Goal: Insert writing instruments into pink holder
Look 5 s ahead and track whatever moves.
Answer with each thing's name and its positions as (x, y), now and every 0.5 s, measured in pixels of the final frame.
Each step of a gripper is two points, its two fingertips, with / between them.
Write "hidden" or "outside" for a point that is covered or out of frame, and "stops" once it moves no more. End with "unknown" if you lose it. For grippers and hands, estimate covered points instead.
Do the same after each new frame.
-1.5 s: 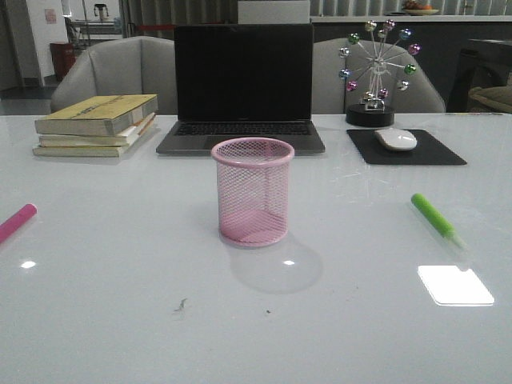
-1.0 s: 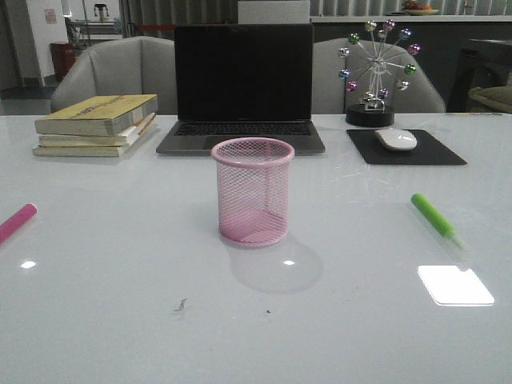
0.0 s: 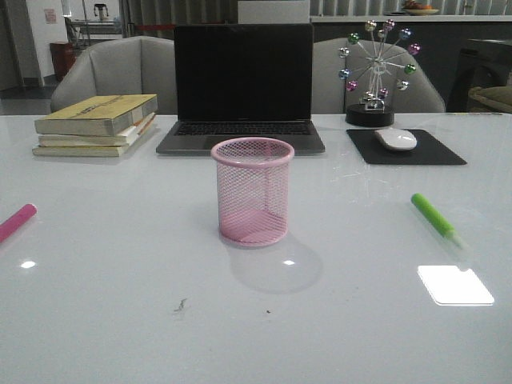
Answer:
green highlighter pen: (441, 223) (441, 223) (441, 223) (441, 223) (441, 223) (441, 223) (441, 223) (441, 223) (441, 223) (441, 223) (431, 195)
robot's right gripper: outside outside outside outside outside outside (505, 120)/outside (425, 174)/(463, 173) (415, 211)/(452, 210) (411, 224)/(447, 223) (416, 219)/(438, 218)

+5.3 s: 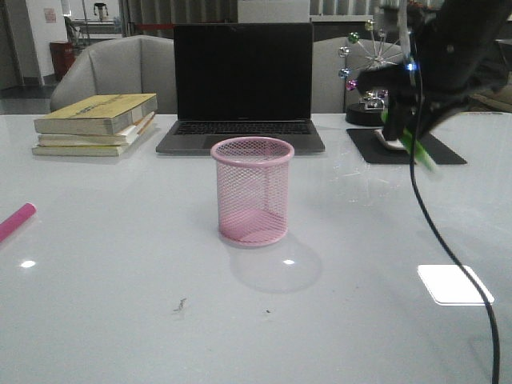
green highlighter pen: (411, 144) (346, 129) (282, 115) (242, 139) (248, 177) stops
robot's left gripper: outside outside outside outside outside outside outside outside outside outside/(8, 135) outside/(22, 187)
robot's right gripper: (389, 141)/(410, 140) (284, 12)/(306, 12) (226, 83)/(247, 80) (222, 90)/(249, 87) (256, 7)/(295, 4) outside outside outside outside outside outside

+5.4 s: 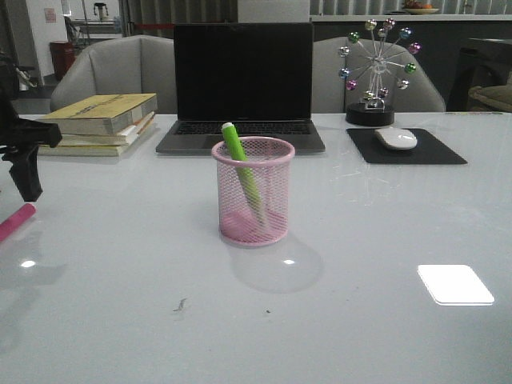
pink highlighter pen: (5, 230) (5, 230) (5, 230) (5, 230) (2, 227) (23, 174) (87, 88) (156, 86) (223, 110) (263, 138) (255, 173)
robot's left gripper: outside/(28, 198) outside/(30, 214) outside/(31, 213) outside/(30, 224) outside/(20, 235) (29, 200)/(45, 200) (92, 53)/(107, 51) (214, 21)/(229, 18) (264, 52)/(280, 48) (268, 89)/(285, 86) (261, 69)/(294, 62)

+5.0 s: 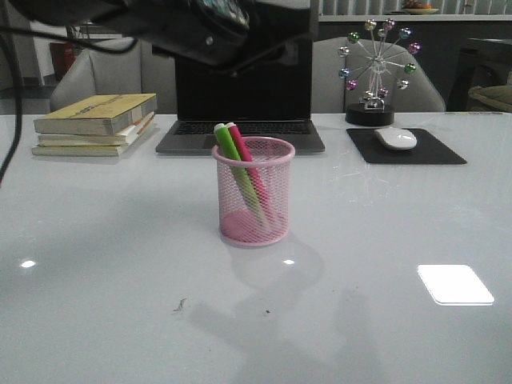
robot's left gripper: (259, 57)/(292, 51) outside outside outside outside outside stops

